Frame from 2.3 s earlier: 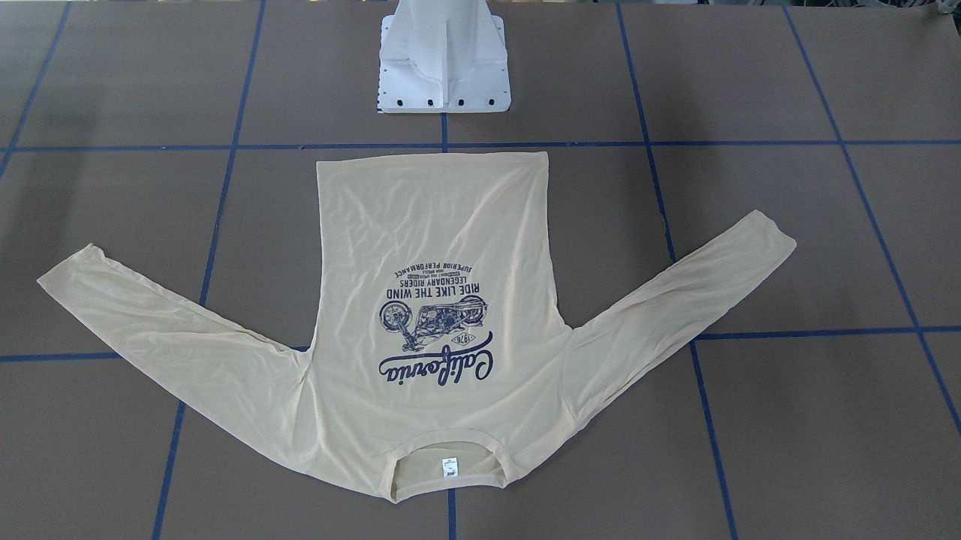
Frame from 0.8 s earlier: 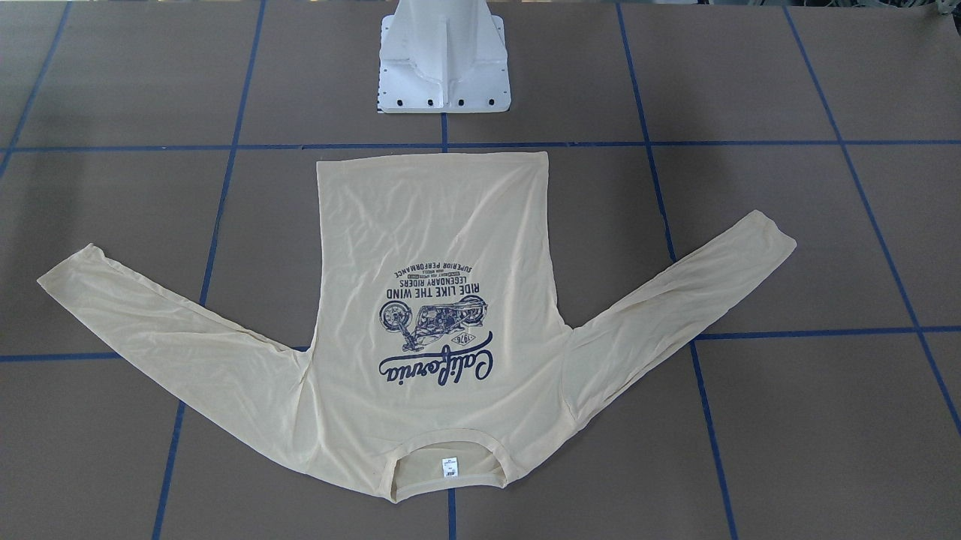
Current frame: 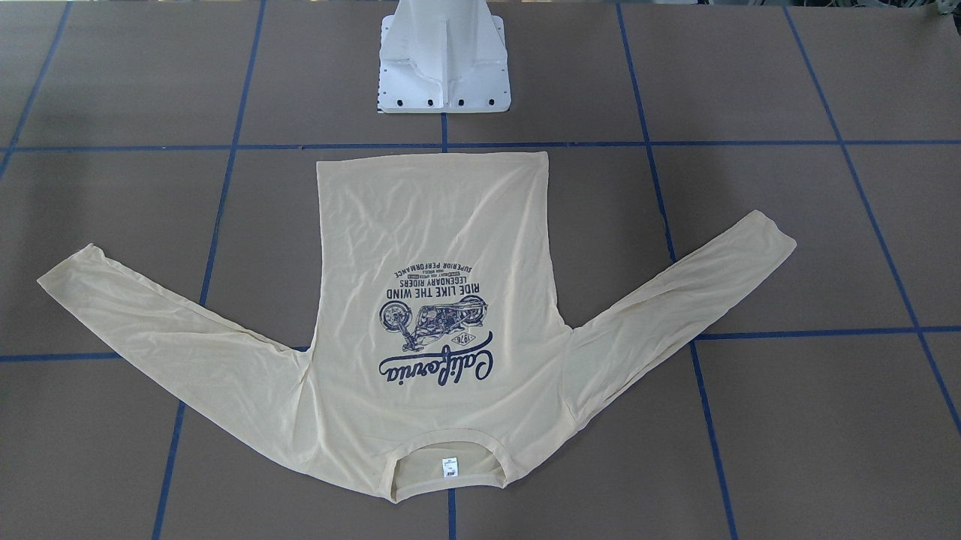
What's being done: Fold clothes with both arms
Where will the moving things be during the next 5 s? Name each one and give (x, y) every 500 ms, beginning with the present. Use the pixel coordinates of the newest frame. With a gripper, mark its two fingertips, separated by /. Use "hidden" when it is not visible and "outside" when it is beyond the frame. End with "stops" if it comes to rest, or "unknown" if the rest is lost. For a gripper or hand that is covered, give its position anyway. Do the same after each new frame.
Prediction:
cream long-sleeve printed shirt: (431, 330) (431, 330) (431, 330) (431, 330) (431, 330) (431, 330) (431, 330) (431, 330) (437, 330) (445, 330) (453, 330)
robot's right gripper: outside outside (33, 276)/outside (66, 279)/(14, 286) (70, 277)/(27, 282) (70, 278)/(35, 283) (59, 281)/(49, 282) (57, 279)/(56, 279) (69, 288)/(68, 289) (187, 332)/(186, 332) (375, 331)/(373, 331)

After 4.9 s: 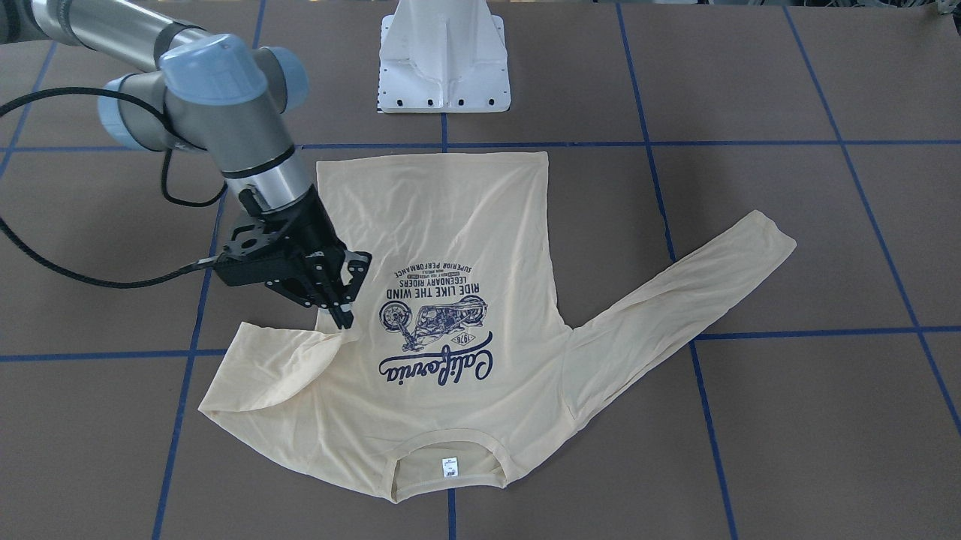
robot's left gripper: outside outside outside outside outside outside/(930, 242) (905, 261)/(847, 244) (846, 255)/(797, 243) (818, 256)/(778, 248) (808, 252)/(774, 245) (802, 248)/(772, 243)
robot's right gripper: (348, 327)/(347, 327) (513, 351)/(512, 351) (563, 341)/(561, 341) (601, 338)/(571, 337) (594, 347)/(527, 340) (439, 339)/(373, 335) (240, 271)/(166, 277) (49, 234)/outside (2, 225)/outside stops

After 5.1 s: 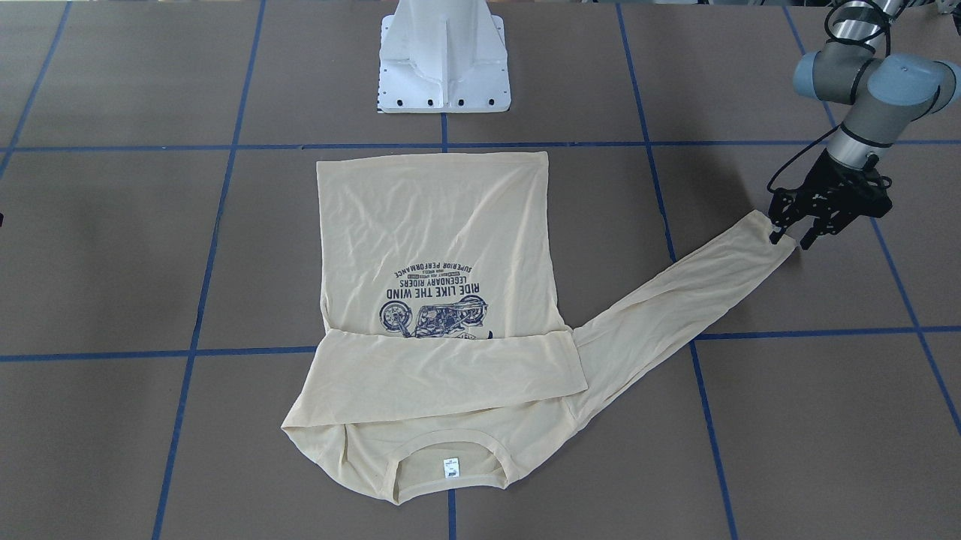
cream long-sleeve printed shirt: (466, 327) (466, 327) (466, 327) (463, 327) (459, 328) (454, 328) (449, 328) stops
robot's left gripper: (802, 248)/(773, 243) (799, 248)/(775, 244) (787, 247)/(785, 247) (771, 236)/(770, 236) (720, 240)/(719, 240) (610, 268)/(609, 268) (468, 303)/(466, 303) (358, 319)/(357, 319) (331, 324)/(330, 325) (331, 317)/(287, 330) (357, 309)/(292, 315)

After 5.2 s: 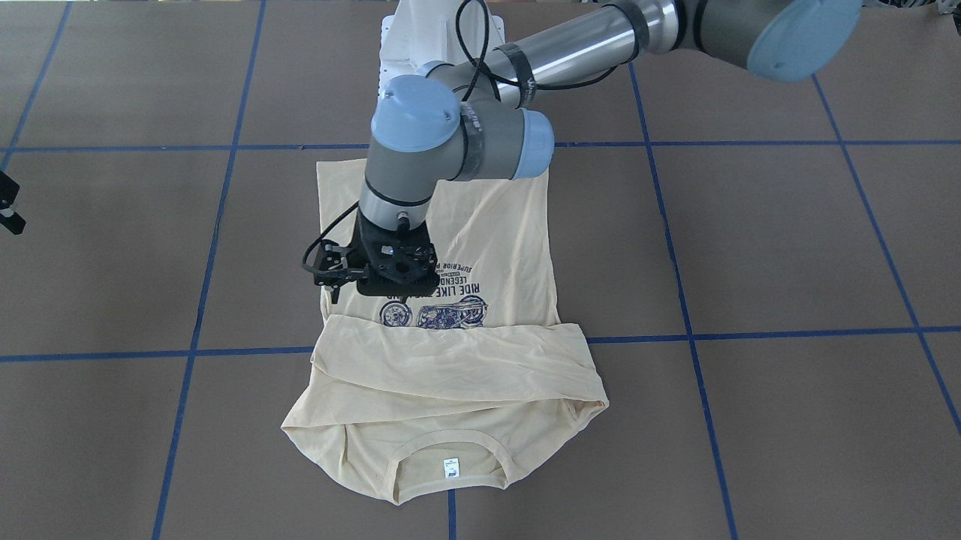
robot's left gripper: (398, 299)/(336, 298) (517, 248)/(461, 238) (560, 197)/(509, 185) (561, 173)/(516, 165) (552, 160)/(514, 155) (554, 161)/(523, 158) (552, 162)/(528, 160) (547, 161)/(532, 160) (545, 161)/(534, 160) stops
robot's right gripper: (22, 230)/outside (136, 216)/(73, 227) (255, 175)/(200, 182) (295, 149)/(243, 155) stops

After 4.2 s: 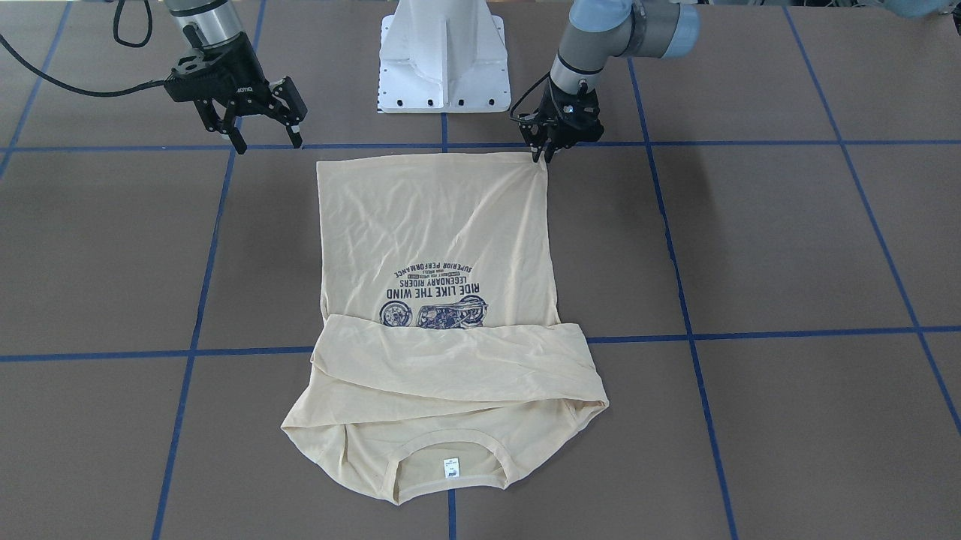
robot's right gripper: (298, 148)/(247, 153) (298, 148)/(247, 153) (302, 148)/(251, 154) (321, 158)/(273, 161) (344, 160)/(307, 161) (343, 160)/(314, 160) (338, 168)/(309, 168) (333, 174)/(308, 173) (333, 173)/(313, 173) (332, 172)/(316, 172) (326, 171)/(325, 171)

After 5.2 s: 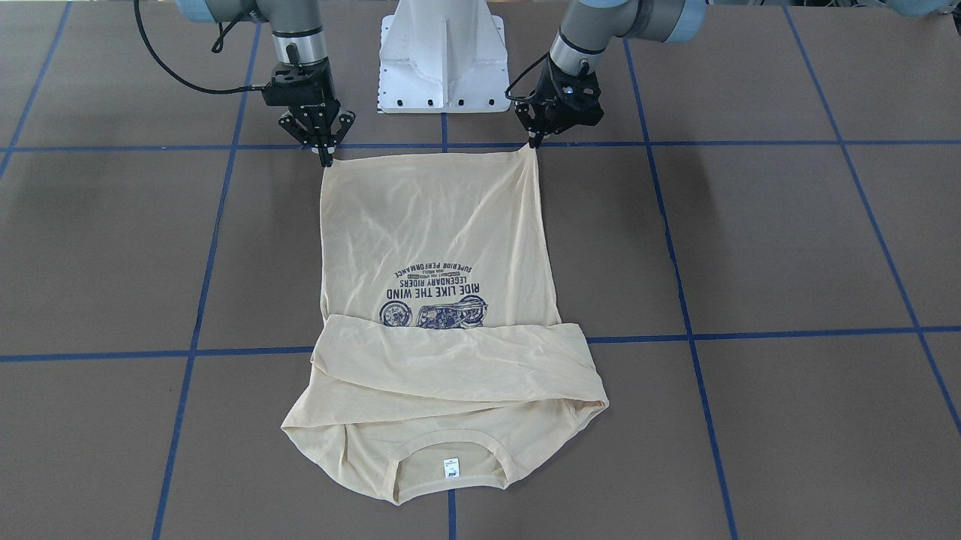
cream long-sleeve printed shirt: (441, 327) (448, 271) (451, 267) (454, 269) (456, 272) (457, 276) stops
robot's left gripper: (533, 147)/(532, 147) (538, 82)/(538, 82) (547, 23)/(547, 22) (547, 87)/(547, 87) (565, 153)/(564, 153) (587, 203)/(586, 203) (583, 268)/(582, 268) (588, 310)/(588, 310) (588, 316)/(586, 316) (609, 294)/(560, 289) (631, 247)/(574, 236)
robot's right gripper: (329, 166)/(328, 166) (323, 115)/(322, 115) (318, 50)/(317, 50) (333, 114)/(332, 114) (337, 172)/(336, 172) (332, 239)/(331, 239) (331, 281)/(330, 281) (334, 318)/(333, 318) (333, 329)/(329, 328) (333, 331)/(289, 329) (258, 321)/(195, 324)

